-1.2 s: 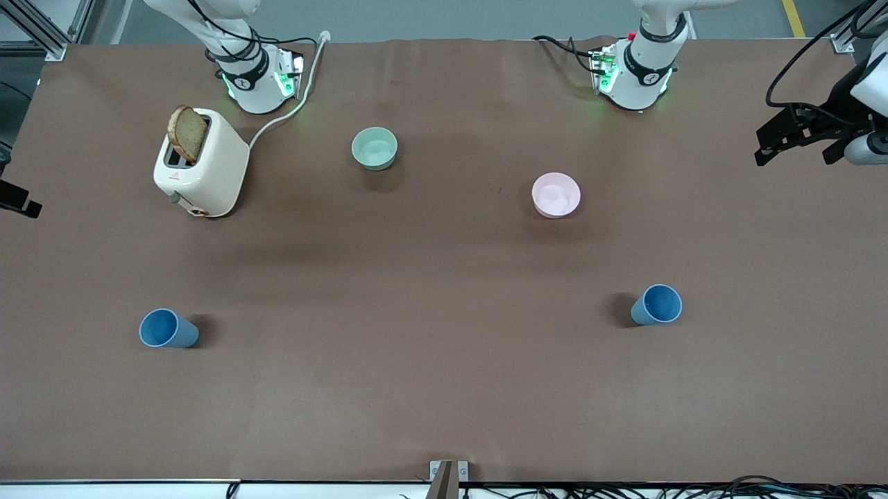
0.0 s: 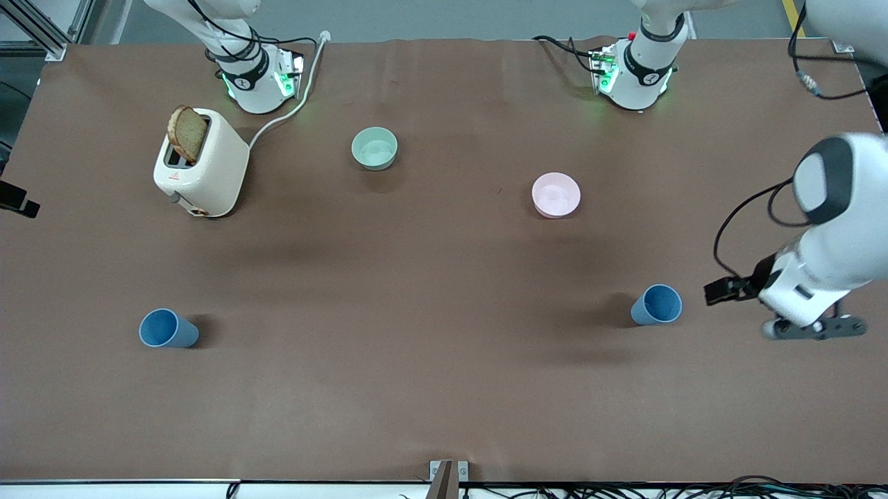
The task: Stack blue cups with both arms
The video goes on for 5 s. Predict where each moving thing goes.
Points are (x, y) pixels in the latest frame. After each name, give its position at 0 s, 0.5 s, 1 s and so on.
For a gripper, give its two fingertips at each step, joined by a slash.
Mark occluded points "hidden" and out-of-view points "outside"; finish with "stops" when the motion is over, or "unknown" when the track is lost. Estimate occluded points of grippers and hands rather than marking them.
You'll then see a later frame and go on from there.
blue cup: (168, 328) (168, 328) (168, 328) (168, 328) (168, 328) (166, 327) (179, 319) (239, 303) (298, 287) (349, 272) (392, 257)
blue cup: (656, 305) (656, 305) (656, 305) (656, 304) (656, 303) (644, 306) (577, 290) (529, 275) (481, 259) (458, 252) (459, 252)
robot's left gripper: (708, 301)/(756, 299) (668, 309)/(709, 307) (666, 306)/(701, 303) (664, 296)/(685, 295) (673, 297)/(676, 297) (670, 307)/(672, 306) (575, 277)/(577, 277) (479, 239)/(481, 239) (467, 240)/(469, 239) (468, 257)/(490, 251) (573, 254)/(621, 242)
robot's right gripper: outside/(35, 211) (12, 232)/(68, 238) (91, 305)/(137, 305) (116, 324)/(158, 323) (132, 329)/(158, 328) (147, 333)/(149, 333) (142, 322)/(145, 322) (188, 300)/(190, 300) (270, 291)/(272, 291) (337, 270)/(339, 270) (403, 242)/(405, 242)

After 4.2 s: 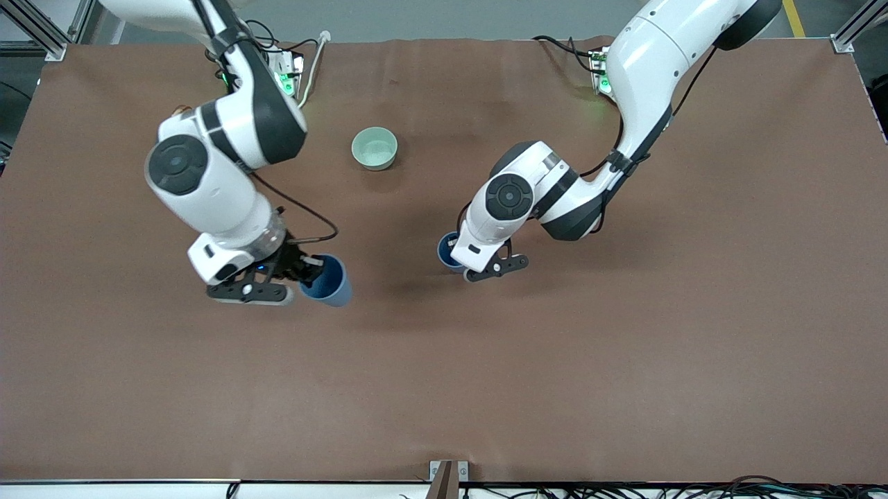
blue cup: (326, 280) (369, 265) (413, 250) (456, 234) (458, 237) (461, 241) (461, 248) stops
robot's left gripper: (465, 245)/(473, 243) (504, 261)/(542, 251) (632, 248)/(685, 238) (707, 199)/(769, 191) (749, 180)/(815, 176) (771, 162)/(836, 162) (760, 149)/(824, 150) stops
robot's right gripper: (308, 282)/(310, 282) (364, 256)/(366, 256) (425, 235)/(427, 235) (434, 234)/(436, 234) (435, 237)/(438, 237) (439, 239)/(441, 240) (438, 240)/(448, 241) (390, 255)/(430, 261) (241, 257)/(285, 278) (85, 214)/(132, 234) outside/(26, 178)

